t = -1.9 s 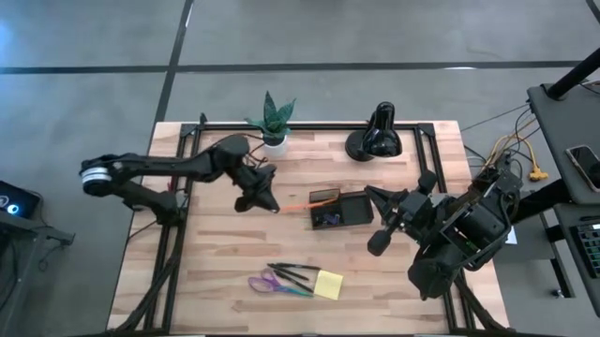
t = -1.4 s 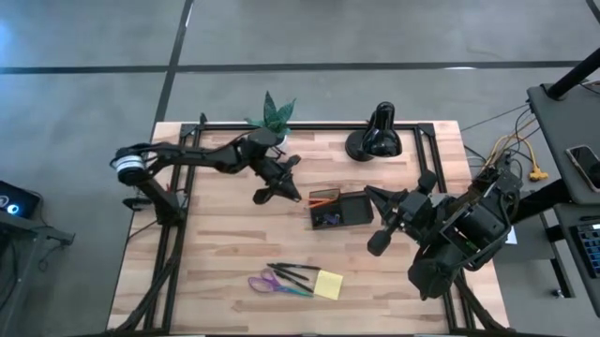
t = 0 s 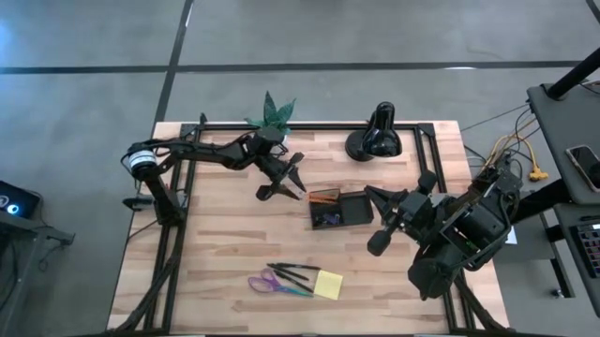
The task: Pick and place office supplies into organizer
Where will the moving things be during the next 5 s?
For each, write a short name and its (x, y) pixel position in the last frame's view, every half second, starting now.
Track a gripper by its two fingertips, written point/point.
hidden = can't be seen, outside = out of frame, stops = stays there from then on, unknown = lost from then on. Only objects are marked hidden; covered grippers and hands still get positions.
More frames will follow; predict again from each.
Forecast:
robot's left gripper: (299, 197)/(304, 191) (297, 189)/(293, 189) (282, 178)/(273, 182) (269, 218)/(260, 222) (260, 211)/(257, 213) (261, 248)/(259, 251) (250, 242)/(249, 246) (235, 238)/(233, 242) (234, 242)/(232, 246) (245, 249)/(243, 253) (253, 258)/(251, 262)
robot's right gripper: (365, 187)/(365, 187) (365, 187)/(365, 187) (365, 187)/(365, 187) (365, 187)/(365, 187) (365, 179)/(365, 179) (357, 175)/(357, 175) (328, 186)/(328, 186) (298, 221)/(298, 221) (291, 238)/(291, 238) (292, 245)/(292, 245) (323, 245)/(323, 245)

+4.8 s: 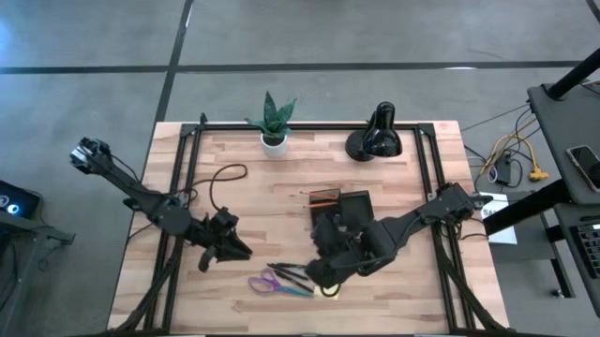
robot's left gripper: (251, 254)/(249, 257) (251, 257)/(249, 260) (245, 259)/(242, 263) (240, 265)/(237, 268) (238, 262)/(236, 266) (238, 263)/(237, 267) (241, 262)/(240, 266) (244, 258)/(243, 262) (250, 260)/(249, 264) stops
robot's right gripper: (317, 245)/(317, 245) (320, 249)/(320, 248) (306, 264)/(306, 264) (319, 270)/(319, 270) (323, 263)/(324, 263) (318, 269)/(319, 261) (313, 274)/(313, 265) (314, 271)/(314, 269) (310, 268)/(310, 266) (300, 264)/(301, 262) (296, 265)/(300, 257)

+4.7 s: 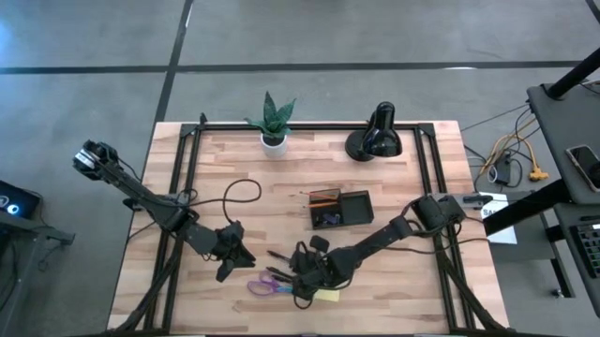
robot's right gripper: (297, 265)/(298, 260) (298, 266)/(302, 255) (311, 270)/(312, 266) (307, 268)/(307, 267) (305, 269)/(305, 269) (299, 267)/(299, 267) (303, 266)/(303, 266) (302, 267)/(302, 266) (301, 264)/(301, 264) (303, 260)/(303, 260) (303, 265)/(303, 265)

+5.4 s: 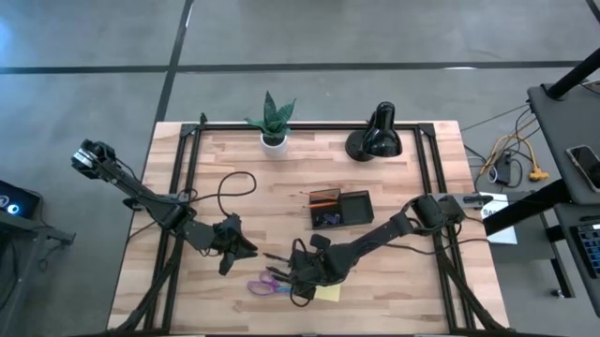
black pen: (285, 260) (284, 258) (282, 256) (282, 256) (282, 256) (282, 256) (281, 256) (281, 256) (282, 254) (281, 251) (278, 250)
robot's left gripper: (257, 250)/(257, 254) (257, 250)/(256, 254) (256, 248)/(255, 258) (264, 246)/(263, 256) (264, 244)/(263, 254) (266, 245)/(263, 255) (268, 248)/(267, 255) (267, 253)/(266, 253) (271, 249)/(271, 250) (269, 239)/(269, 239) (265, 241)/(265, 243)
robot's right gripper: (302, 266)/(302, 265) (302, 266)/(302, 266) (302, 265)/(302, 265) (302, 265)/(302, 265) (302, 265)/(302, 264) (302, 265)/(302, 264) (302, 265)/(302, 264) (299, 262)/(299, 262) (318, 229)/(318, 229) (327, 240)/(327, 240) (310, 253)/(310, 252)

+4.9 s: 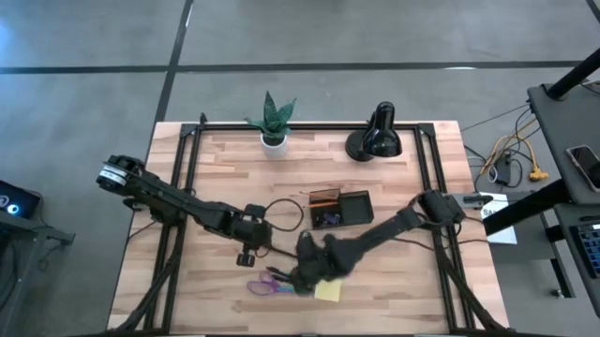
black pen: (278, 250) (278, 250) (278, 251) (279, 257) (279, 261) (280, 261) (281, 261) (281, 261) (282, 262) (281, 260) (281, 257)
robot's right gripper: (304, 260)/(304, 260) (306, 259)/(306, 258) (299, 255)/(299, 255) (302, 258)/(302, 258) (295, 272)/(295, 272) (296, 273)/(297, 272) (297, 277)/(300, 268) (295, 274)/(297, 269) (296, 268)/(297, 266) (296, 267)/(296, 266) (296, 258)/(296, 257)

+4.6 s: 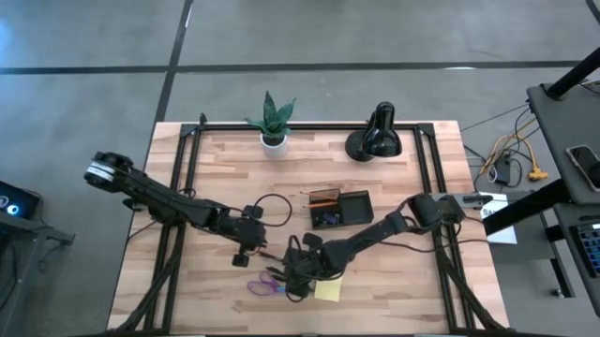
black pen: (281, 260) (281, 257) (280, 253) (279, 251) (279, 251) (278, 248) (276, 236) (274, 218) (276, 205) (293, 189) (313, 183)
robot's left gripper: (267, 243)/(266, 245) (258, 243)/(257, 245) (262, 235)/(261, 237) (261, 238)/(258, 248) (263, 241)/(261, 248) (262, 243)/(261, 244) (267, 220)/(267, 222) (261, 204)/(261, 205) (258, 193)/(258, 194) (279, 173)/(279, 173) (307, 173)/(307, 173)
robot's right gripper: (296, 266)/(296, 265) (295, 258)/(296, 257) (294, 257)/(294, 256) (294, 258)/(294, 256) (294, 258)/(294, 257) (291, 258)/(291, 257) (295, 240)/(296, 239) (299, 250)/(302, 248) (311, 264)/(319, 258) (340, 290)/(348, 287) (343, 289)/(350, 285)

